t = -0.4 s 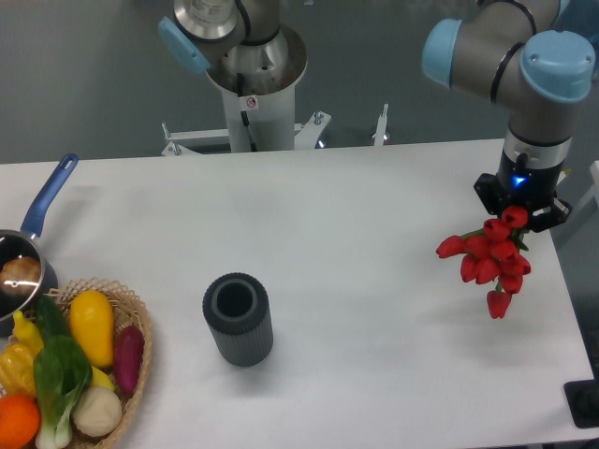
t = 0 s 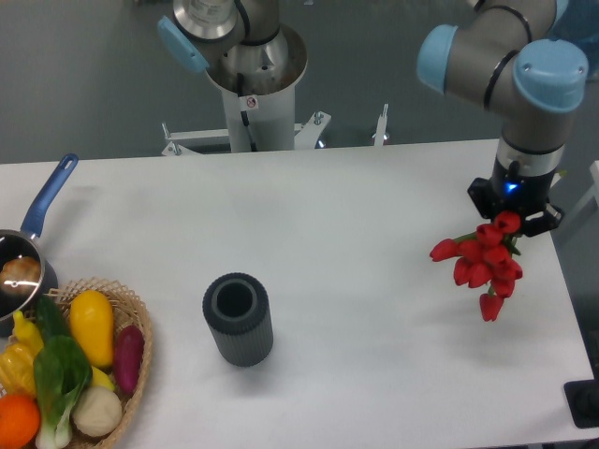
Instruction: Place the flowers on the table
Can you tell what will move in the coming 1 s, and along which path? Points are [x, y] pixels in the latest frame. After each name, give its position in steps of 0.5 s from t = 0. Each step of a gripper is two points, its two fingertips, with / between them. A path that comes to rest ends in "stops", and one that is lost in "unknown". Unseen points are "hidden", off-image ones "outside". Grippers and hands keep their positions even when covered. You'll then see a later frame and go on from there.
bouquet of red tulips: [491, 253] [435, 280] [401, 286]
robot gripper: [504, 224]/[516, 232] [444, 253]/[455, 261] [410, 260]/[421, 268]

